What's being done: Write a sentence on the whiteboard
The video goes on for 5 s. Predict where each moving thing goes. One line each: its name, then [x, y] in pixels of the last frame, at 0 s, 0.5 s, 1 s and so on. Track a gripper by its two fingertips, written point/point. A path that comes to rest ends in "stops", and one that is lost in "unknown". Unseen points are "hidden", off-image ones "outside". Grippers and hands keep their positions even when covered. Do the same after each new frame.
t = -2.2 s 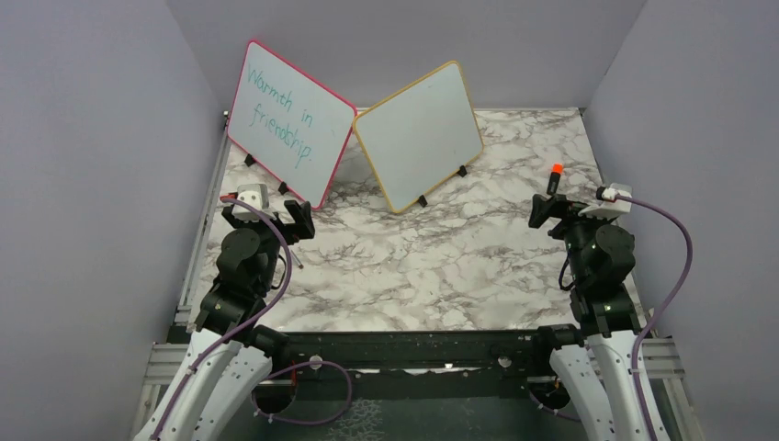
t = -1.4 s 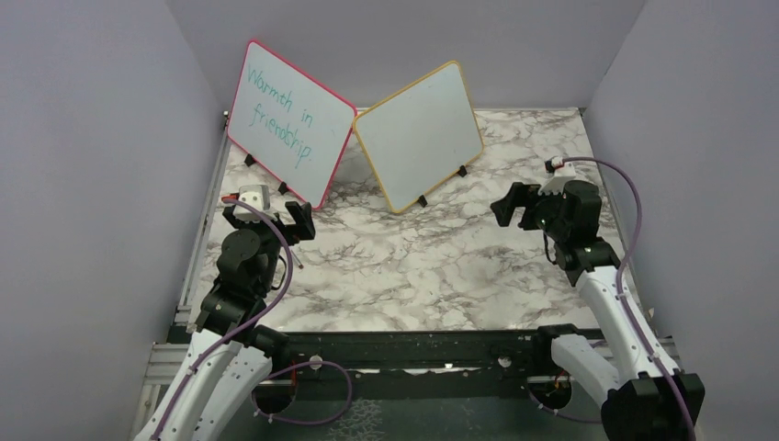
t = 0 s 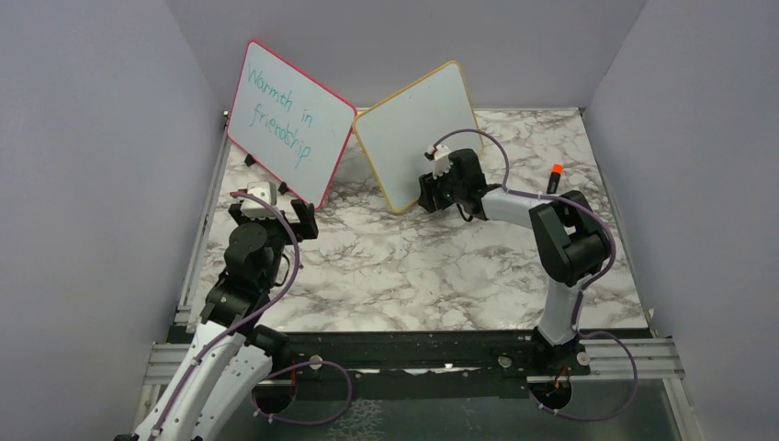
yellow-framed whiteboard: [421, 135] [422, 137] [428, 157] [434, 182] [438, 190] stops
robot's left gripper: [272, 206]/[311, 204] [273, 206]/[312, 204] [273, 206]/[312, 204] [271, 206]/[311, 204] [270, 207]/[309, 205] [271, 208]/[310, 205] [281, 212]/[319, 207] [271, 245]/[301, 227] [273, 252]/[301, 235] [282, 248]/[293, 241] [290, 245]/[290, 245]
robot's right gripper: [418, 203]/[431, 195] [417, 202]/[421, 200] [420, 227]/[424, 224] [418, 249]/[422, 248] [418, 257]/[423, 256] [413, 256]/[433, 252] [428, 244]/[464, 237] [452, 238]/[490, 232] [459, 237]/[498, 231] [458, 228]/[498, 223] [455, 231]/[493, 222]

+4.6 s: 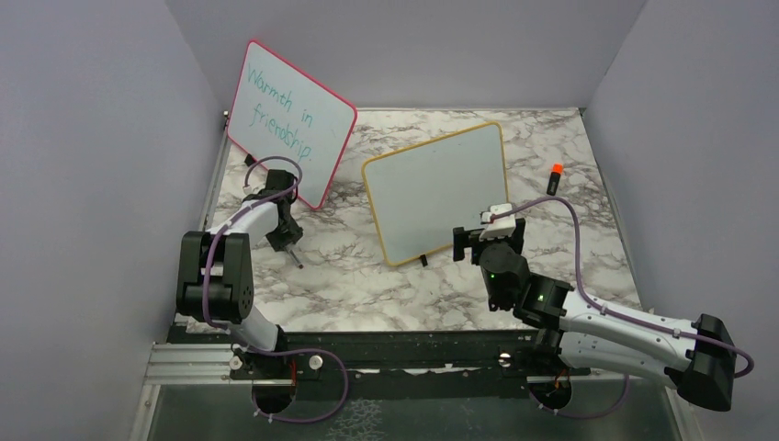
white marker pen: [288, 250] [297, 235] [306, 221] [339, 212] [369, 204] [382, 202] [385, 200] [388, 203] [397, 211] [404, 229] [407, 245]
red marker cap: hidden hidden [291, 205] [323, 195] [354, 186] [367, 185] [370, 184] [373, 188] [381, 199] [387, 222] [389, 241]
robot's left gripper: [283, 247]/[292, 242] [292, 243]/[292, 243] [305, 217]/[305, 217] [342, 208]/[342, 208] [366, 199]/[366, 199] [384, 200]/[384, 200] [385, 197]/[385, 197] [382, 203]/[384, 199] [347, 205]/[373, 200] [357, 201]/[384, 228] [390, 228]/[400, 263]
robot's right gripper: [458, 228]/[498, 222] [452, 232]/[491, 222] [424, 240]/[456, 220] [400, 235]/[428, 213] [383, 221]/[406, 207] [381, 214]/[394, 208] [385, 210]/[390, 208] [389, 213]/[392, 212] [401, 223]/[404, 221] [412, 237]/[414, 233] [420, 252]/[422, 248]

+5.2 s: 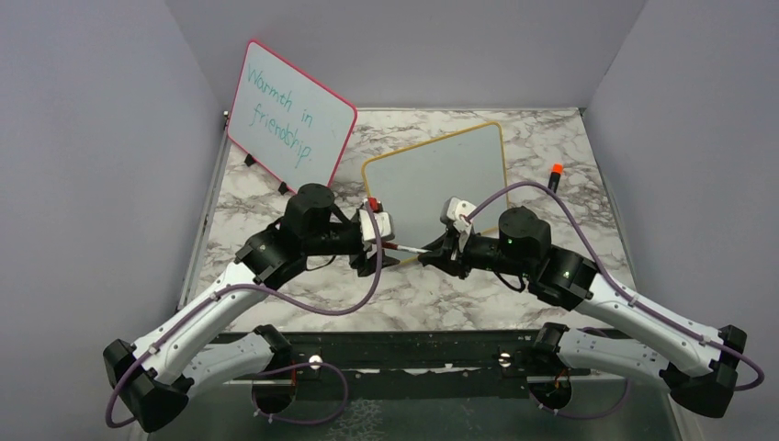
white marker pen: [408, 249] [405, 251] [403, 255] [402, 255] [401, 256] [401, 257] [404, 258] [408, 258] [424, 263] [438, 238] [447, 226]
robot's left gripper: [395, 230]/[400, 260] [395, 245]/[395, 262] [394, 255]/[394, 259] [392, 257]/[392, 261] [392, 258]/[391, 261] [390, 257]/[390, 260] [388, 252]/[388, 262] [390, 260]/[389, 261] [380, 247]/[380, 248] [352, 228]/[352, 228] [337, 241]/[337, 241]
robot's right gripper: [419, 256]/[420, 251] [415, 258]/[416, 253] [411, 262]/[412, 257] [404, 263]/[407, 252] [403, 260]/[404, 256] [404, 259]/[405, 255] [406, 261]/[407, 257] [410, 262]/[411, 258] [434, 266]/[435, 261] [444, 240]/[447, 236] [453, 229]/[456, 226]

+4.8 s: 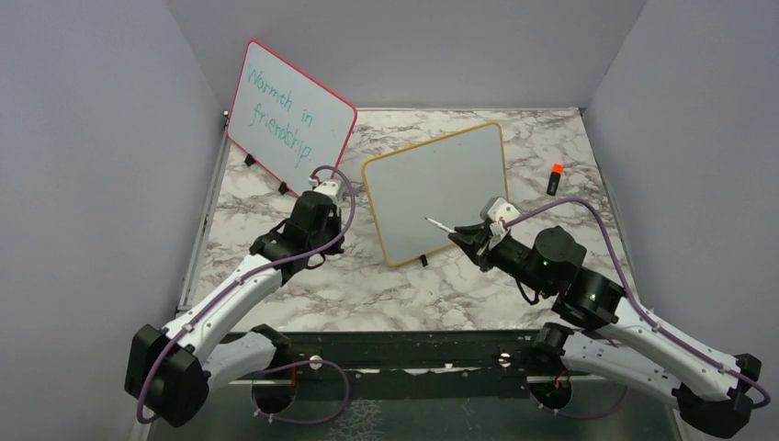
white marker pen: [446, 228] [449, 223] [452, 222] [453, 223] [445, 219] [434, 210] [429, 204] [425, 198] [424, 195] [423, 195] [418, 201]
robot's left gripper: [341, 237]/[342, 237] [332, 248]/[333, 248] [330, 248]/[336, 247] [309, 236]/[343, 229] [297, 215]/[335, 211] [300, 186]/[338, 183] [315, 163]/[349, 164] [345, 165]/[367, 169] [369, 158]/[378, 161] [380, 167]/[380, 167] [379, 175]/[379, 175]
robot's right gripper: [451, 232]/[453, 228] [455, 227]/[458, 224] [458, 228]/[461, 224] [461, 227]/[464, 224] [451, 226]/[454, 223] [426, 208]/[429, 205] [417, 196]/[420, 193] [423, 196]/[427, 193] [425, 197]/[428, 194] stops

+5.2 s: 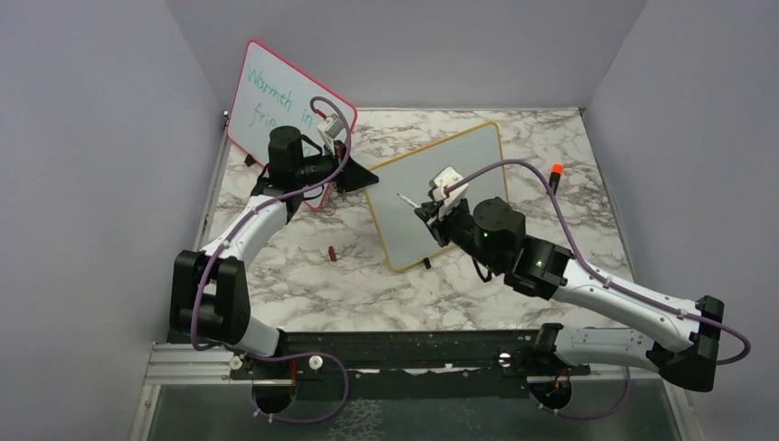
white marker pen: [415, 205] [411, 210] [406, 216] [399, 213] [393, 210] stops
robot's right gripper: [417, 208]/[420, 205] [414, 215]/[417, 212] [402, 217]/[405, 214] [393, 207]/[396, 204] [388, 207]/[392, 204] [385, 204]/[389, 201] [385, 203]/[388, 200] [386, 207]/[389, 204] [387, 217]/[390, 214] [389, 217]/[392, 214] [388, 206]/[391, 203]

